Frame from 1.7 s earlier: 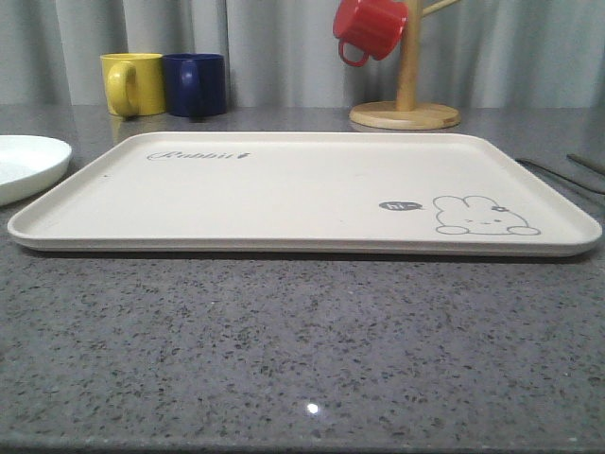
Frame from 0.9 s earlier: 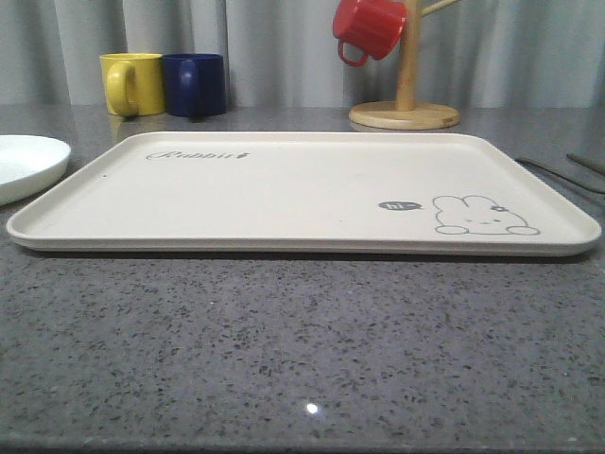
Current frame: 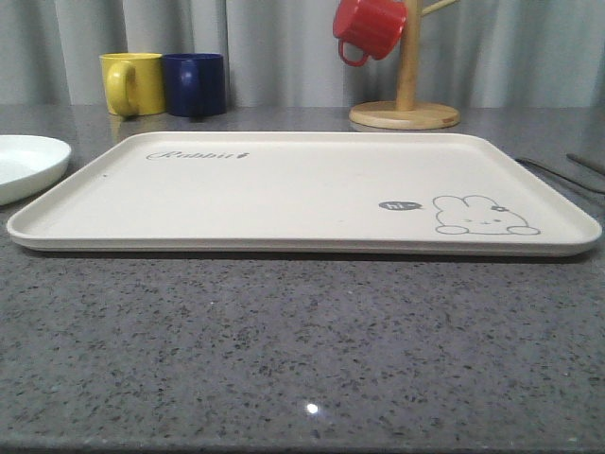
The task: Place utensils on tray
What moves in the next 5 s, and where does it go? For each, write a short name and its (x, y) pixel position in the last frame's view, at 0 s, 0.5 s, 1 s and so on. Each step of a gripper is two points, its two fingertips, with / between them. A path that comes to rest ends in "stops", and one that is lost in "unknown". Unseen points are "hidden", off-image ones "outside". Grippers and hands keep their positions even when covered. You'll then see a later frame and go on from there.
white plate: (26, 167) (26, 167) (26, 167) (26, 167) (26, 167) (50, 138) (80, 102) (110, 65) (166, 120) (195, 154) (219, 182)
robot's left gripper: outside outside outside outside outside outside outside outside (86, 45)/(88, 45) (93, 83)/(99, 81) (70, 30)/(108, 20)

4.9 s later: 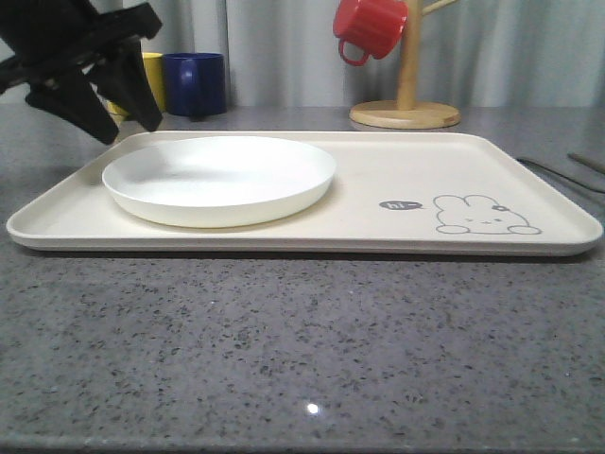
metal fork: (569, 180) (569, 180) (569, 180) (569, 180) (569, 180) (569, 180) (569, 180) (569, 180) (569, 180) (569, 180) (571, 152)
robot's left gripper: (78, 72)/(114, 62) outside outside outside outside stops
robot's right gripper: outside outside outside outside outside outside outside (597, 69)/outside (567, 137)/outside (567, 168)/outside (583, 158)/(589, 159)

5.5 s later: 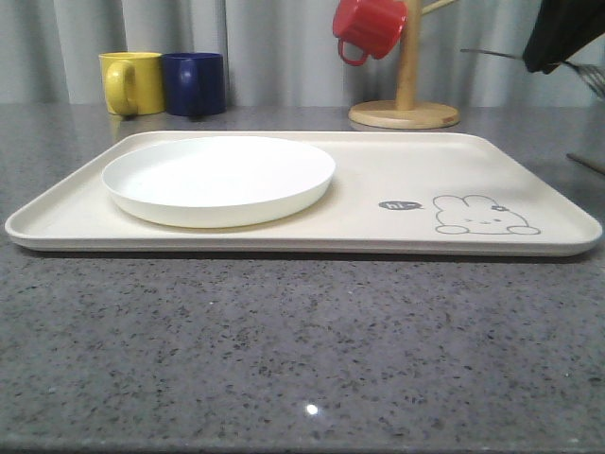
metal fork: (552, 65) (460, 115) (399, 174) (396, 192) (404, 193) stops
pair of metal chopsticks: (590, 165) (590, 165) (590, 165) (590, 165) (590, 165) (590, 165) (590, 165) (590, 165) (589, 158) (570, 120) (480, 124)
robot's right gripper: (530, 42)/(535, 43) (424, 90)/(429, 91) (379, 149)/(384, 150) (367, 159)/(390, 165) (384, 81)/(423, 92) outside outside outside outside (588, 88)/(602, 91) (448, 86)/(461, 89)

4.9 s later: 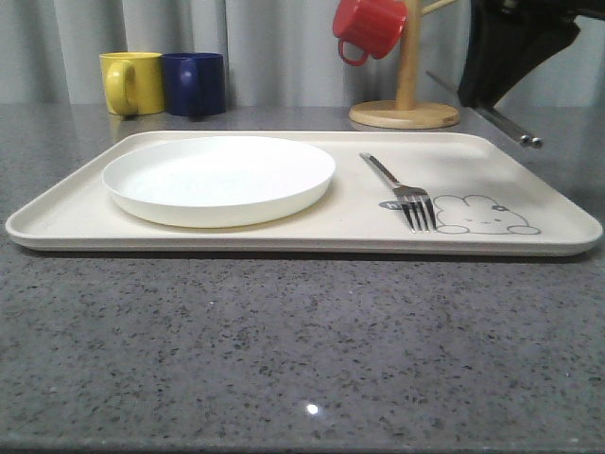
pair of metal chopsticks: (488, 113) (453, 166) (444, 192) (440, 198) stops
metal spoon: hidden hidden hidden hidden hidden hidden hidden hidden hidden (581, 51) (540, 100)
robot's right gripper: (462, 76)/(476, 79) (427, 143)/(439, 146) (421, 168)/(434, 171) (416, 135)/(455, 141) outside outside outside outside outside outside (490, 70)/(498, 71)

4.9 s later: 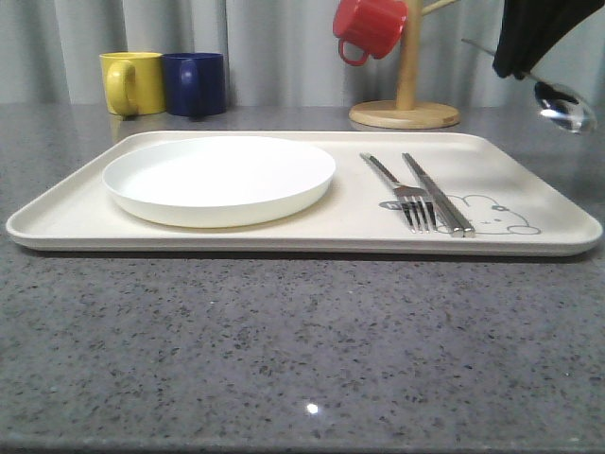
metal spoon: (544, 89) (528, 145) (518, 177) (510, 194) (504, 202) stops
robot's right gripper: (495, 52)/(503, 53) (479, 112)/(487, 113) (474, 137)/(482, 138) (468, 161)/(475, 162) (454, 164)/(482, 169) (469, 68)/(503, 75) outside outside outside outside outside

